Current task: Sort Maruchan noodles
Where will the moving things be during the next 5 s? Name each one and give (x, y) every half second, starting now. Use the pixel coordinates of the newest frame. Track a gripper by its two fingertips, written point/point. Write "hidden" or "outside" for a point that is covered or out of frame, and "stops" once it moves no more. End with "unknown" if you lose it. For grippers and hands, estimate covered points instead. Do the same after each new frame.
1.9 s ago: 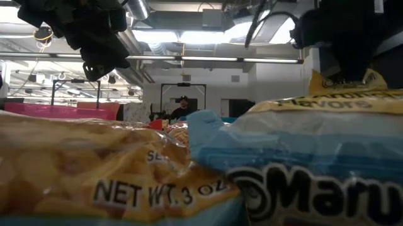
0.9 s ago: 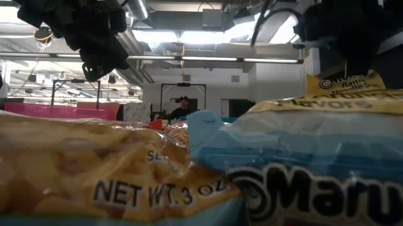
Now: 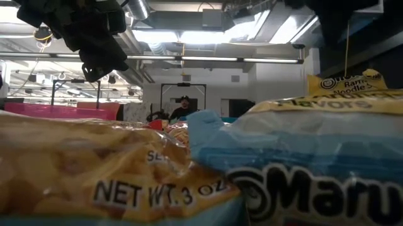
robot's left gripper: (125, 68)/(124, 60) (125, 68)/(124, 61) (131, 75)/(131, 68) (146, 77)/(148, 71) (147, 77)/(149, 71) (149, 75)/(150, 69) (141, 85)/(143, 80) (141, 85)/(143, 80) (141, 85)/(143, 80) (130, 94)/(132, 89) (123, 97)/(124, 93)
robot's right gripper: (331, 47)/(331, 47) (285, 22)/(285, 23) (290, 31)/(290, 31) (304, 56)/(304, 56) (291, 72)/(291, 72) (249, 62)/(249, 63) (248, 89)/(252, 100) (248, 103)/(250, 110) (248, 122)/(250, 126) (253, 139)/(255, 141) (256, 139)/(256, 139)

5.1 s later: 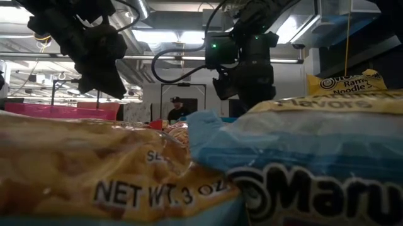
ramen packet with red stripe: hidden (237, 116) (215, 84) (203, 92) (195, 109) (198, 115) (201, 121) stops
robot's right gripper: (257, 138)/(257, 138) (248, 93)/(248, 93) (220, 61)/(220, 61) (210, 74)/(210, 74) (199, 92)/(199, 92) (198, 105)/(198, 105) (198, 106)/(200, 107) (214, 87)/(217, 88) (227, 112)/(228, 112) (219, 111)/(220, 112) (221, 112)/(222, 112)

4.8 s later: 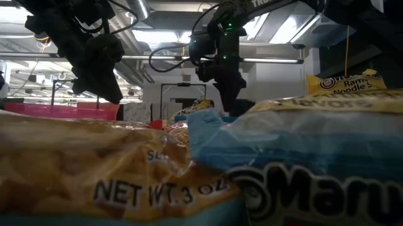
ramen packet with red stripe: (200, 118) (199, 117) (199, 118) (198, 119) (198, 120) (198, 121) (202, 121) (203, 120) (201, 107) (191, 102) (186, 93)
blue plastic bin: (207, 128) (207, 128) (204, 128) (201, 128) (200, 127) (200, 127) (195, 127) stops
robot's left gripper: (118, 102)/(121, 99) (118, 102)/(121, 99) (121, 100)/(124, 96) (121, 99)/(123, 95) (118, 100)/(120, 96) (102, 68)/(101, 63) (103, 62)/(102, 56) (104, 63)/(104, 58) stops
robot's right gripper: (226, 112)/(228, 112) (217, 111)/(219, 112) (215, 121)/(216, 121) (203, 92)/(204, 92) (184, 90)/(187, 93) (185, 104)/(189, 107) (193, 112)/(195, 114) (195, 112)/(195, 112) (193, 94)/(193, 94) (183, 88)/(183, 88) (180, 75)/(180, 75)

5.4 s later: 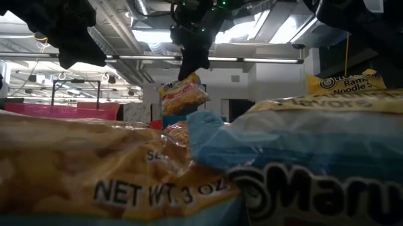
ramen packet with red stripe: (183, 96) (183, 105) (184, 111) stops
robot's right gripper: (180, 81)/(180, 81) (190, 110)/(190, 110) (198, 113)/(198, 113) (198, 113)/(200, 113) (198, 93)/(202, 96) (196, 107)/(198, 108) (196, 118)/(199, 119) (180, 114)/(183, 115) (193, 126)/(195, 126) (174, 121)/(178, 123) (160, 115)/(164, 118)

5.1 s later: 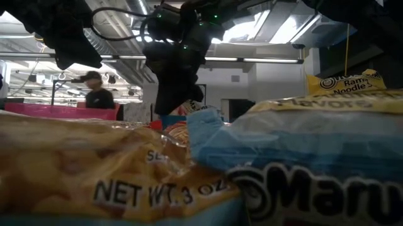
ramen packet with red stripe: (186, 111) (187, 111) (188, 111) (189, 112) (191, 110) (194, 105) (196, 100) (205, 108) (208, 113) stops
robot's right gripper: (156, 113)/(160, 116) (182, 85)/(186, 86) (197, 98)/(200, 99) (192, 106)/(195, 106) (194, 106)/(194, 106) (197, 89)/(197, 89) (199, 84)/(199, 84) (202, 92)/(202, 92) (208, 105)/(208, 105) (204, 99)/(204, 99) (196, 87)/(197, 86)

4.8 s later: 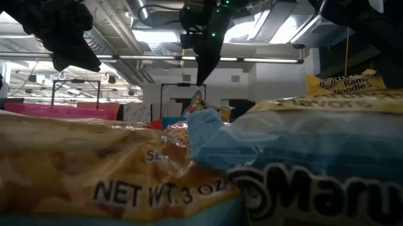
robot's left gripper: (99, 69)/(100, 65) (99, 69)/(100, 65) (99, 69)/(100, 65) (99, 69)/(100, 65) (99, 69)/(100, 65) (99, 69)/(100, 65) (96, 71)/(96, 67) (97, 71)/(97, 67) (96, 71)/(96, 66) (117, 55)/(116, 47) (148, 29)/(145, 16)
robot's right gripper: (198, 86)/(199, 86) (196, 100)/(196, 100) (197, 109)/(197, 109) (200, 118)/(200, 118) (203, 99)/(203, 100) (222, 74)/(221, 77) (287, 26)/(285, 31) outside/(379, 8) outside outside outside

